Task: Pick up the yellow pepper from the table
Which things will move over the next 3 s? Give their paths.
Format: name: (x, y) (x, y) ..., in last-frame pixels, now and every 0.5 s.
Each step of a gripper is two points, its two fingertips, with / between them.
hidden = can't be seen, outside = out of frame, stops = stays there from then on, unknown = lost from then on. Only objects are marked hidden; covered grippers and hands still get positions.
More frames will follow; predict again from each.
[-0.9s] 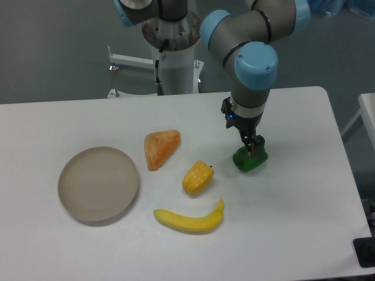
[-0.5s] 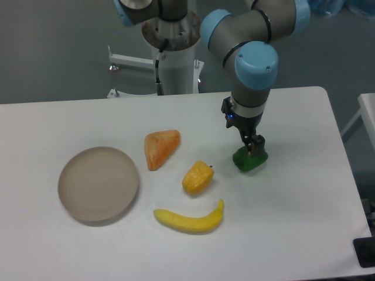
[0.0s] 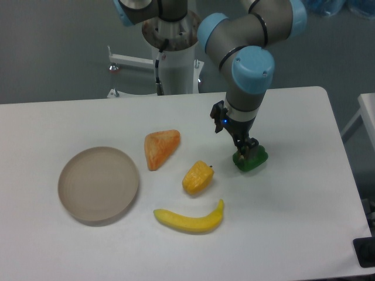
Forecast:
yellow pepper: (197, 178) (197, 178) (197, 178) (197, 178) (208, 170) (227, 155) (243, 145)
gripper: (242, 155)/(223, 130) (226, 185)/(203, 164) (214, 187)/(193, 166) (206, 187)/(186, 166) (199, 178)/(195, 174) (227, 159)/(223, 156) (248, 145)/(245, 142)

